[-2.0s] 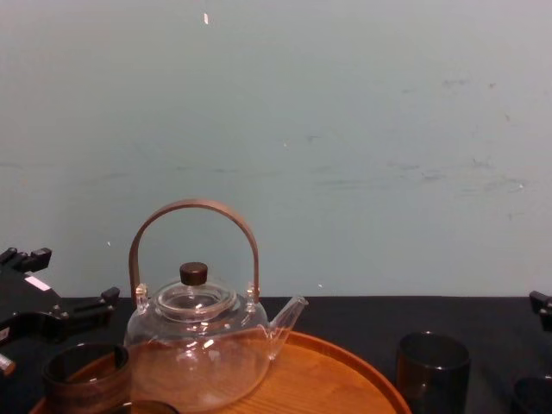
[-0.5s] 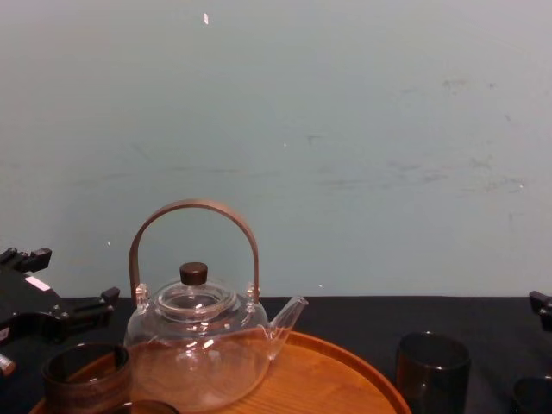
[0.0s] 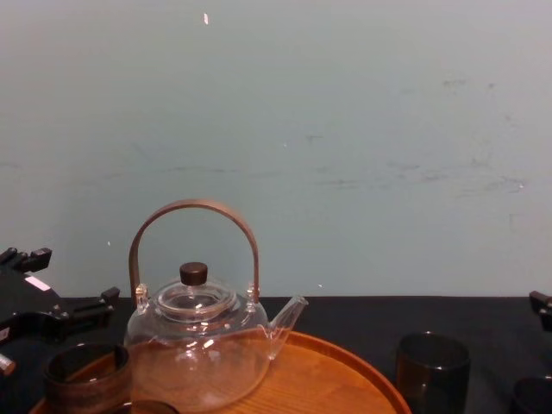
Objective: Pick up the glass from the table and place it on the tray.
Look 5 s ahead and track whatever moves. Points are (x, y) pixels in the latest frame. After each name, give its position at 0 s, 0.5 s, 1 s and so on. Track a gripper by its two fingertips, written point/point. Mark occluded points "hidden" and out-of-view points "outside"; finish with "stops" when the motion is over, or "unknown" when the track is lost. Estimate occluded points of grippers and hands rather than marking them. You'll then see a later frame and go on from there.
right gripper: (533, 300)/(550, 276) (531, 302)/(550, 278) (543, 308)/(550, 283) outside outside outside outside outside outside outside outside

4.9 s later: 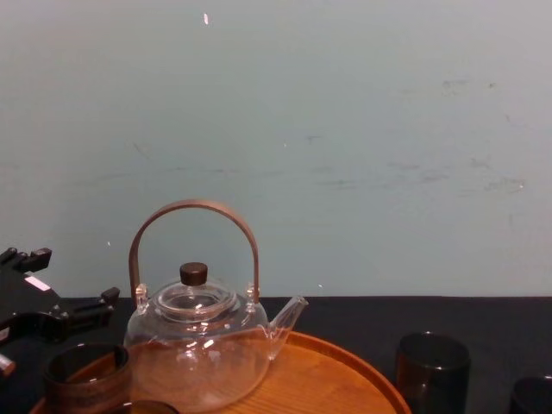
dark tinted glass: (540, 407) (540, 407) (540, 407) (540, 407) (539, 408) (536, 405) (514, 392) (465, 385) (402, 387) (358, 399) (338, 404)
right gripper: outside outside outside outside (528, 412)/(550, 397) (524, 412)/(548, 392) (491, 412)/(519, 369) (436, 409)/(462, 357) (368, 412)/(394, 362) (327, 412)/(351, 381) (307, 412)/(331, 388)

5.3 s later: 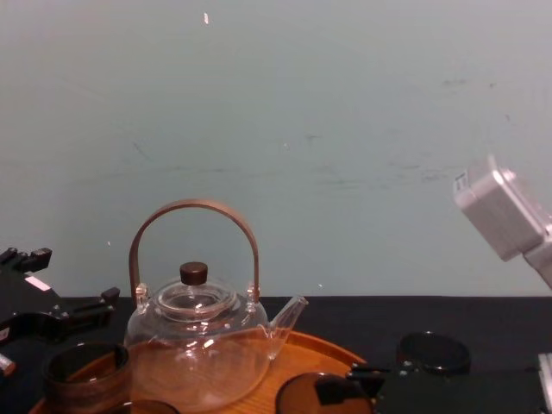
dark tinted glass: (326, 406) (307, 409) (304, 412) (299, 412) stops
right gripper: (295, 412)/(319, 392) (276, 412)/(301, 397) (276, 412)/(301, 410) (275, 412)/(302, 412) (274, 412)/(303, 412) (283, 412)/(311, 412) (330, 410)/(356, 405) (383, 388)/(414, 366) (437, 367)/(472, 327) (454, 371)/(491, 329) (459, 382)/(499, 342)

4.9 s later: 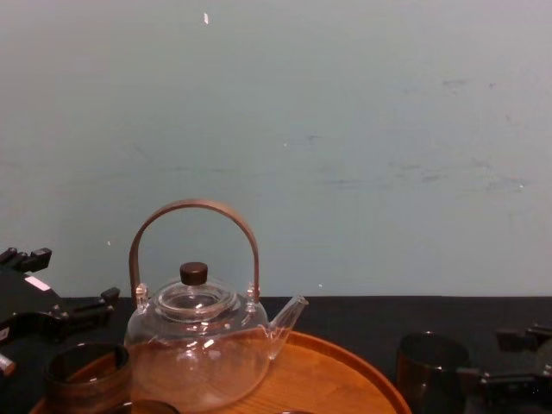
dark tinted glass: (432, 375) (432, 375) (432, 375) (432, 374) (433, 373) (434, 373) (434, 373) (443, 330) (411, 304) (374, 324) (350, 346)
right gripper: (460, 380)/(499, 340) (448, 383)/(490, 345) (429, 379)/(472, 344) (417, 378)/(458, 346) (412, 373)/(453, 344) (413, 373)/(453, 345) (413, 373)/(453, 345) (425, 327)/(464, 301) (394, 304)/(428, 271) (359, 325)/(391, 290) (335, 349)/(366, 311)

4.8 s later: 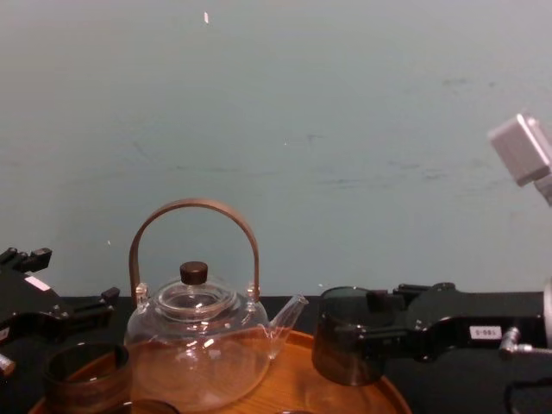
dark tinted glass: (353, 336) (345, 360) (342, 373) (342, 377) stops
right gripper: (338, 337)/(369, 301) (329, 366)/(361, 326) (326, 380)/(358, 339) (325, 384)/(359, 342) (324, 384)/(361, 341) (332, 385)/(367, 342) (380, 375)/(412, 330) (434, 331)/(469, 296) (457, 332)/(503, 303) (470, 337)/(522, 311) (470, 338)/(522, 311)

